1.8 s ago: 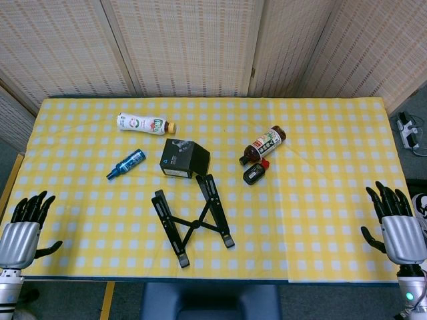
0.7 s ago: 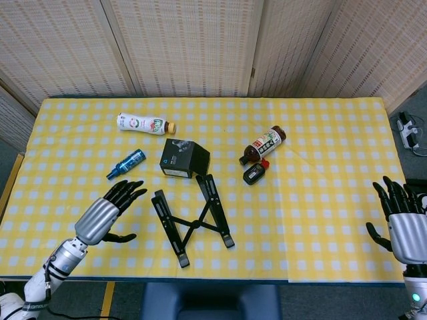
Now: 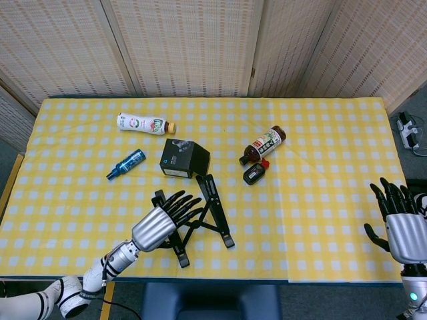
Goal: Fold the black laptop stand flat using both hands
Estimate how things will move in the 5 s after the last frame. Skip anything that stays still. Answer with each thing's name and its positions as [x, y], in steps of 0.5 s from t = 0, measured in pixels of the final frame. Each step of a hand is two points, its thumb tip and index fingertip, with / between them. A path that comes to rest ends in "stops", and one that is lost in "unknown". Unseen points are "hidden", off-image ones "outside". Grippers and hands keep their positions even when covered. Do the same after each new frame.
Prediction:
black laptop stand: [193, 219] [193, 219] [187, 216] [182, 214] [181, 214] [181, 214] [181, 214] [181, 214] [180, 214] [178, 217] [179, 221]
left robot hand: [178, 242]/[203, 209] [178, 237]/[203, 208] [168, 227]/[190, 200] [158, 220]/[177, 192] [144, 221]/[152, 181] [134, 216]/[133, 171] [139, 212]/[137, 168] [144, 213]/[143, 170] [144, 214]/[145, 172] [142, 217]/[145, 175] [141, 224]/[146, 180]
right robot hand: [365, 225]/[371, 184] [364, 225]/[370, 185] [364, 225]/[369, 185] [360, 227]/[365, 187] [349, 228]/[350, 188] [330, 228]/[328, 187] [289, 226]/[283, 183] [240, 212]/[237, 177] [207, 206]/[205, 175] [201, 223]/[190, 191] [210, 253]/[190, 220]

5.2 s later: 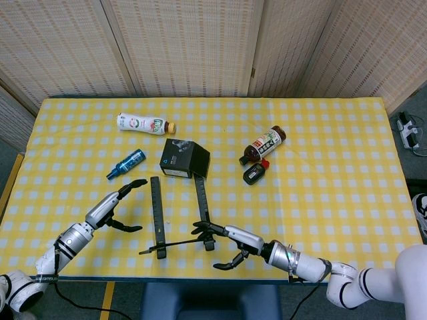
black laptop stand: [179, 223] [179, 223] [182, 225] [187, 230] stops
left robot hand: [141, 227]/[147, 182] [140, 226]/[145, 181] [140, 227]/[145, 182] [141, 232]/[148, 187] [141, 245]/[153, 203] [147, 255]/[158, 225] [152, 251]/[158, 235] [158, 249]/[161, 236] [159, 247]/[161, 235] [158, 248]/[160, 237] [157, 249]/[159, 239]
right robot hand: [214, 265]/[191, 233] [213, 260]/[194, 231] [215, 260]/[196, 233] [219, 270]/[198, 240] [223, 268]/[202, 229] [222, 264]/[200, 223] [223, 262]/[202, 222] [223, 261]/[203, 221] [223, 265]/[202, 225] [221, 272]/[199, 232] [221, 272]/[199, 232]

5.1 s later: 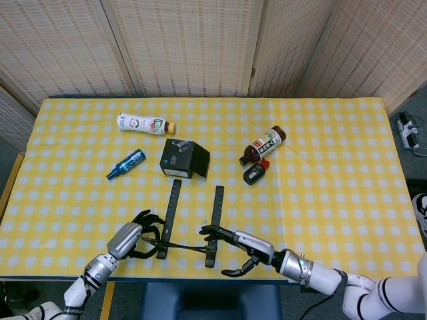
black laptop stand: [187, 229] [187, 228] [189, 225] [191, 223] stops
left robot hand: [157, 249]/[159, 239] [146, 240]/[153, 211] [131, 231]/[136, 199] [130, 221]/[136, 190] [141, 210]/[153, 180] [159, 203]/[176, 172] [165, 201]/[181, 169] [166, 203]/[181, 170] [167, 206]/[180, 172] [168, 209]/[181, 174] [170, 212]/[183, 178]
right robot hand: [222, 272]/[199, 232] [217, 257]/[203, 218] [218, 234]/[217, 199] [235, 223]/[234, 185] [241, 229]/[233, 197] [232, 241]/[221, 231] [227, 237]/[218, 229] [222, 236]/[215, 229] [214, 239]/[205, 230] [210, 240]/[199, 231] [203, 240]/[193, 230]

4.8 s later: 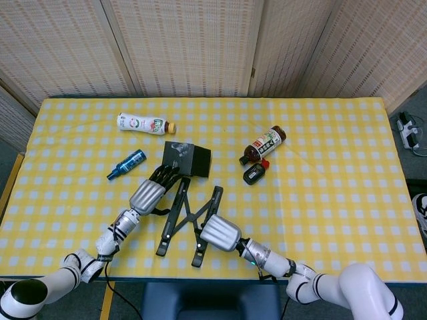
left robot hand: [169, 211]/[182, 176] [171, 215]/[184, 181] [160, 209]/[170, 171] [149, 206]/[156, 167] [141, 205]/[146, 164] [140, 206]/[144, 165] stops
right robot hand: [206, 241]/[195, 231] [199, 239]/[189, 229] [194, 231]/[175, 221] [191, 232]/[170, 225] [188, 233]/[168, 228] [187, 233]/[168, 227] [186, 230]/[166, 225] [184, 227]/[163, 221] [183, 227]/[162, 219] [186, 228]/[168, 221] [186, 229]/[168, 222]

